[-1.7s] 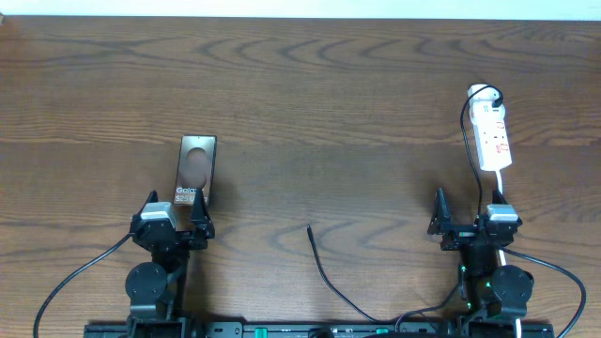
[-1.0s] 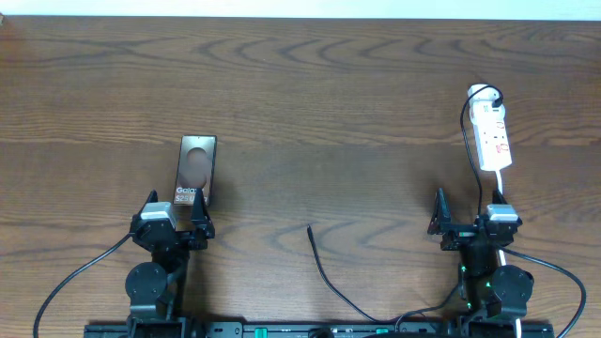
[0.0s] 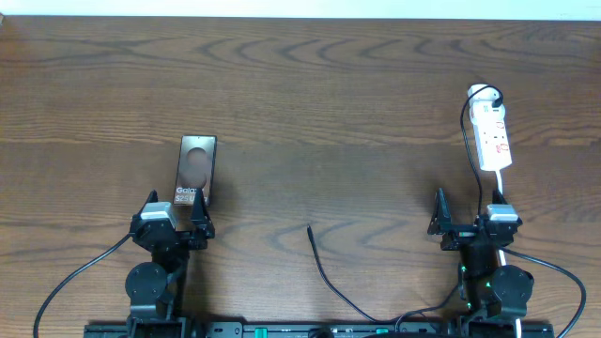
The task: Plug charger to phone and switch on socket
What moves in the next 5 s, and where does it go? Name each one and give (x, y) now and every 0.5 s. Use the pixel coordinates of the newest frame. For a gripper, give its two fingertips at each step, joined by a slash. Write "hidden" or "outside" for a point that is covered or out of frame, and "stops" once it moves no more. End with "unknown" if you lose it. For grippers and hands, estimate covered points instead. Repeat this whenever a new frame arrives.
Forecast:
robot's left gripper: (159, 194)/(200, 192) (159, 194)/(200, 192) (159, 194)/(200, 192) (159, 194)/(200, 192) (159, 194)/(199, 191) (147, 185)/(191, 183) (129, 151)/(178, 148) (119, 118)/(168, 112) (131, 127)/(174, 120) (131, 130)/(183, 122) (136, 131)/(187, 125)

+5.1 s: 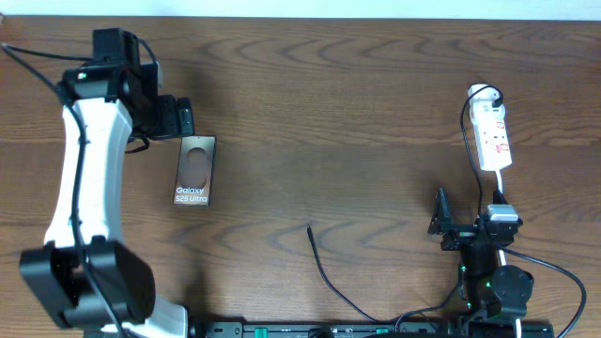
robot's left gripper: (140, 133)/(190, 128) (155, 150)/(200, 145) (167, 152)/(212, 150) (172, 169)/(215, 167) (172, 167)/(215, 165) (172, 167)/(215, 164) (175, 171)/(217, 169) stops

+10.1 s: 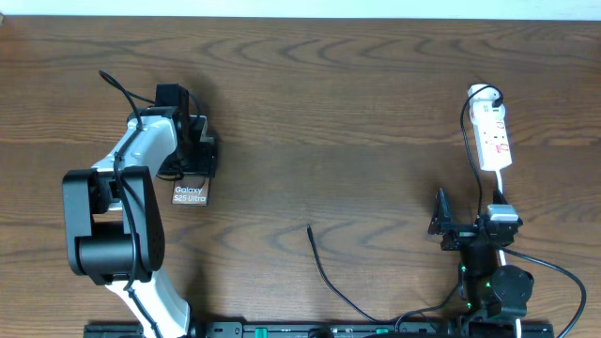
Galaxy smartphone: (193, 170) (190, 167) (209, 139) (225, 112) (215, 105) (209, 101) (209, 101) (210, 101) (207, 124) (202, 158) (209, 162)
robot's left gripper: (182, 171)/(211, 173) (180, 172)/(210, 174) (185, 135)/(217, 134) (223, 117)/(240, 99) (223, 117)/(219, 82) (214, 116)/(205, 78) (216, 117)/(206, 78) (216, 116)/(206, 78) (213, 139)/(213, 103) (197, 173)/(207, 140) (200, 174)/(214, 143)

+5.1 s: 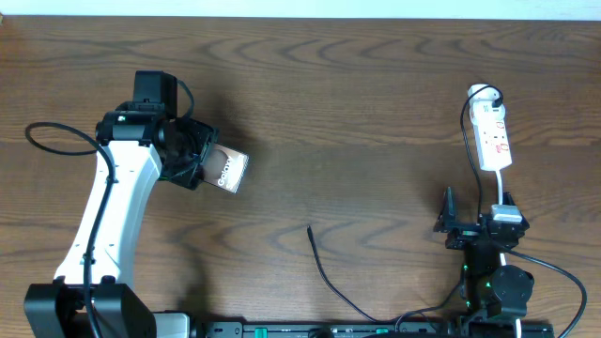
Galaxy smartphone: (210, 162) (210, 163) (209, 162) (211, 162) (221, 161) (231, 160) (234, 160) (238, 160) (241, 160) (241, 160) (255, 152)
robot's left gripper: (200, 175)/(214, 143) (200, 175)/(214, 143) (201, 175)/(213, 143) (201, 176)/(212, 143) (203, 177)/(210, 143) (229, 175)/(233, 140) (241, 175)/(245, 140) stops
robot's right gripper: (450, 190)/(503, 194) (439, 182)/(492, 177) (382, 111)/(402, 85) (308, 113)/(315, 124) (259, 147)/(269, 151) (249, 158)/(259, 156) (241, 163)/(251, 162) (242, 162)/(247, 162) stops

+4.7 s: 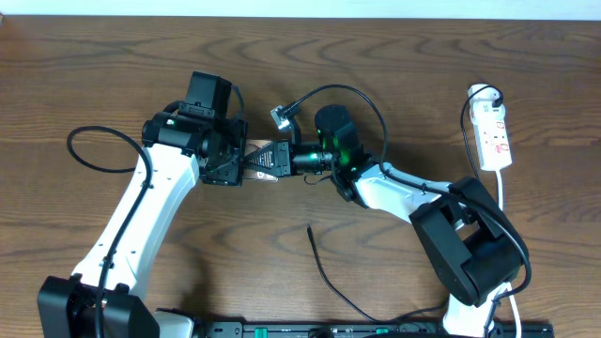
Galaxy smartphone: (241, 160) (264, 147) (287, 134) (301, 114) (301, 90) (305, 80) (308, 78) (286, 84) (268, 87) (260, 87) (259, 87)
robot's left gripper: (239, 174)/(244, 140) (240, 178)/(247, 137) (249, 175)/(261, 132) (228, 151)/(249, 115) (237, 126)/(255, 89) (242, 112)/(250, 82) (236, 93)/(245, 63) (255, 90)/(265, 58) (255, 89)/(262, 55) (255, 83)/(259, 60) (254, 77)/(257, 65)
robot's right gripper: (245, 162)/(245, 162) (245, 162)/(245, 162) (280, 146)/(280, 147) (319, 119)/(319, 119) (301, 89)/(301, 90) (319, 80)/(319, 81) (316, 82)/(315, 83) (292, 90)/(292, 91) (278, 89)/(278, 90) (268, 94)/(268, 94) (267, 93)/(267, 94)

